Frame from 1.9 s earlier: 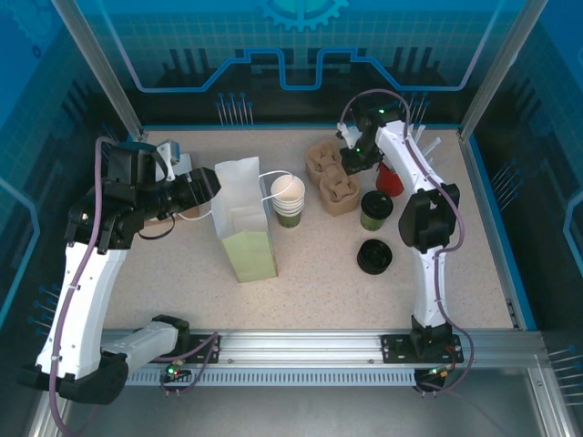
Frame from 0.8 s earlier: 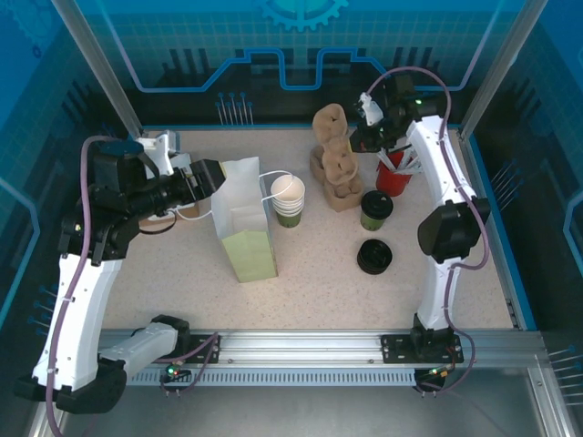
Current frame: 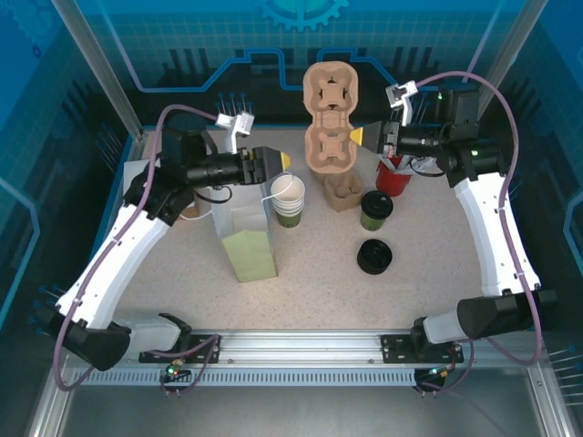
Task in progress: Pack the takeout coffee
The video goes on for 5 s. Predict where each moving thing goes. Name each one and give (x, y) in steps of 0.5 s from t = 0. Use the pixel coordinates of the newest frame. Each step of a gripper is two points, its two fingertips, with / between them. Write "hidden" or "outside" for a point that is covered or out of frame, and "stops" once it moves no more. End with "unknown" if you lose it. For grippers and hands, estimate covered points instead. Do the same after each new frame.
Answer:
brown pulp cup carrier: (331, 117) (322, 124) (319, 128) (316, 150) (315, 164) (315, 164) (312, 162) (301, 152) (265, 146) (234, 160) (236, 177)
robot's left gripper: (277, 163)/(289, 161) (300, 161)/(307, 160) (302, 160)/(302, 159) (296, 188)/(297, 188) (295, 192)/(296, 192) (294, 194)/(295, 194) (295, 193)/(295, 194) (251, 190)/(269, 195) (187, 201)/(206, 191) (206, 205)/(215, 197) (213, 205)/(215, 203)
robot's right gripper: (353, 136)/(353, 136) (346, 142)/(346, 142) (343, 146)/(344, 146) (350, 170)/(364, 155) (324, 191)/(333, 153) (315, 176)/(320, 148) (310, 175)/(313, 157) (307, 164)/(309, 150) (264, 150)/(265, 135) (232, 171)/(231, 158) (237, 186)/(235, 175)

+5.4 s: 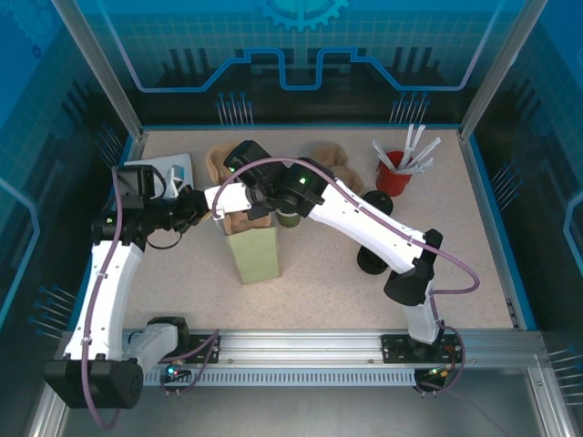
brown pulp cup carrier: (238, 190) (245, 204) (252, 218) (258, 228) (263, 228) (264, 227) (266, 227) (267, 229) (267, 235) (267, 240) (267, 243)
green paper bag with white handles: (247, 221) (250, 226) (253, 230) (257, 234) (259, 236) (258, 234) (259, 233) stops
stack of paper cups: (288, 200) (289, 201) (290, 201) (296, 202) (298, 201) (299, 201) (300, 200) stops
robot's left gripper: (215, 205)/(216, 204) (223, 209)/(224, 208) (222, 213)/(223, 212) (226, 216)/(227, 216) (226, 218)/(227, 217) (226, 219)/(227, 218) (226, 220)/(227, 219) (223, 224)/(229, 218) (210, 218)/(222, 207) (189, 216)/(210, 204) (184, 228)/(209, 211)
robot's right gripper: (245, 198)/(242, 187) (255, 218)/(252, 208) (260, 230)/(258, 221) (264, 237)/(262, 227) (270, 238)/(269, 229) (271, 238)/(270, 229) (273, 238)/(272, 229) (274, 238)/(273, 230) (276, 241)/(275, 233) stops

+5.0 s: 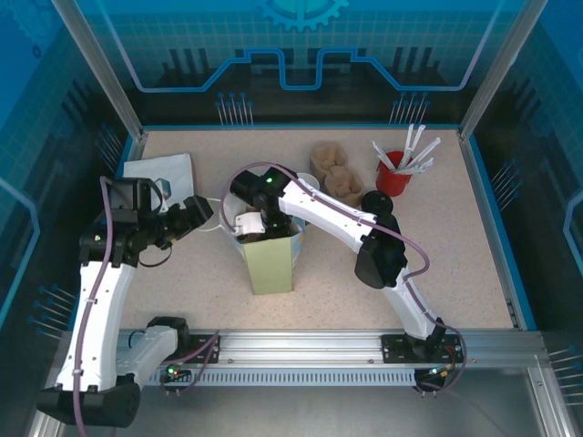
brown pulp cup carrier: (267, 243) (267, 244) (251, 245) stops
green paper bag with white handles: (262, 231) (262, 231) (255, 230) (251, 230) (246, 230) stops
robot's left gripper: (184, 228)/(209, 211) (192, 224)/(209, 212) (202, 217)/(204, 216) (198, 219)/(199, 219) (187, 226)/(200, 217) (170, 207)/(195, 192) (172, 198)/(195, 188) (183, 183)/(208, 177) (191, 176)/(217, 175) (203, 176)/(228, 176) (216, 185)/(227, 187)
robot's right gripper: (276, 245)/(275, 236) (277, 247)/(275, 231) (269, 239)/(267, 216) (264, 228)/(263, 199) (260, 191)/(272, 149) (301, 171)/(331, 135) (360, 184)/(399, 167) (360, 196)/(397, 182) stops

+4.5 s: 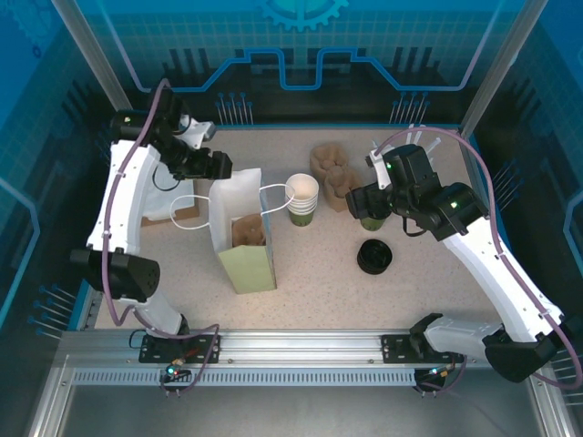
brown pulp cup carrier: (251, 244) (251, 244) (257, 240) (263, 243) stops
green paper bag with white handles: (243, 230) (243, 230) (245, 226) (256, 229) (263, 230) stops
green coffee cup with black lid: (375, 210) (375, 210) (375, 210) (375, 210) (375, 210) (375, 210) (375, 210) (375, 210) (375, 210) (376, 206) (379, 197)
robot's left gripper: (204, 176)/(228, 176) (216, 185)/(227, 187) (214, 184)/(214, 184) (206, 196)/(221, 192) (208, 191)/(233, 190) (223, 188)/(233, 189) (226, 186)/(236, 188) stops
robot's right gripper: (355, 197)/(391, 184) (356, 196)/(393, 183) (355, 196)/(392, 184) (352, 198)/(388, 186) (362, 201)/(398, 189) (380, 225)/(416, 219) (373, 220)/(406, 216) (363, 210)/(395, 207) (359, 206)/(390, 203) stops

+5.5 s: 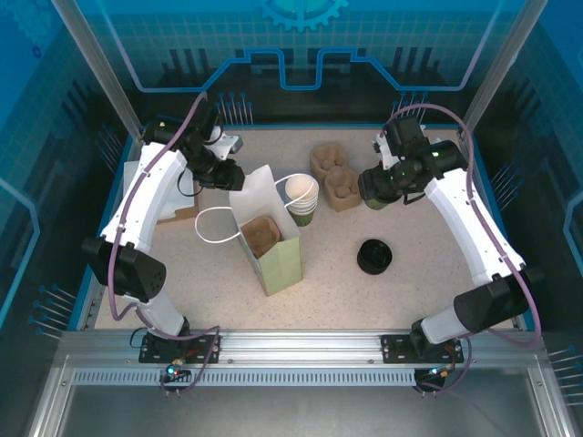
brown pulp cup carrier: (267, 245) (275, 246) (283, 244) (286, 243) (289, 246) stops
green paper bag with white handles: (266, 230) (274, 230) (282, 229) (286, 229) stops
green coffee cup with black lid: (382, 188) (351, 175) (308, 183) (282, 198) (286, 214) (290, 228) (296, 228) (298, 231) (298, 235) (297, 240) hidden
robot's left gripper: (232, 187)/(240, 188) (239, 188)/(244, 189) (242, 189)/(248, 189) (245, 191)/(250, 191) (245, 194)/(250, 194) (245, 196)/(250, 196) (245, 196)/(250, 197) (245, 196)/(249, 196) (244, 196)/(250, 197) (238, 199)/(250, 201) (235, 199)/(249, 201)
robot's right gripper: (367, 190)/(397, 185) (345, 178)/(377, 168) (299, 193)/(329, 177) (271, 209)/(298, 193) (270, 220)/(296, 204) (271, 236)/(297, 220) (280, 233)/(305, 218) (284, 238)/(308, 223) (283, 244)/(307, 228) (285, 249)/(308, 233) (288, 254)/(310, 238)

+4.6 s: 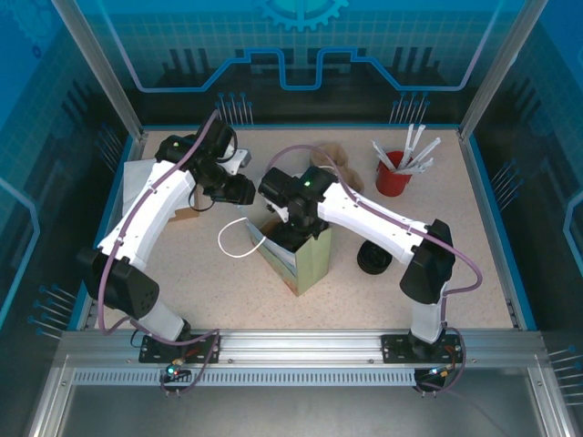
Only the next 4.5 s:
robot's right gripper: (286, 250)/(308, 234) (289, 256)/(310, 240) (291, 261)/(311, 244) (290, 262)/(310, 245) (291, 263)/(310, 246) (291, 263)/(310, 246) (289, 263)/(312, 244) (289, 265)/(314, 244) (288, 261)/(314, 240) (287, 256)/(314, 237)

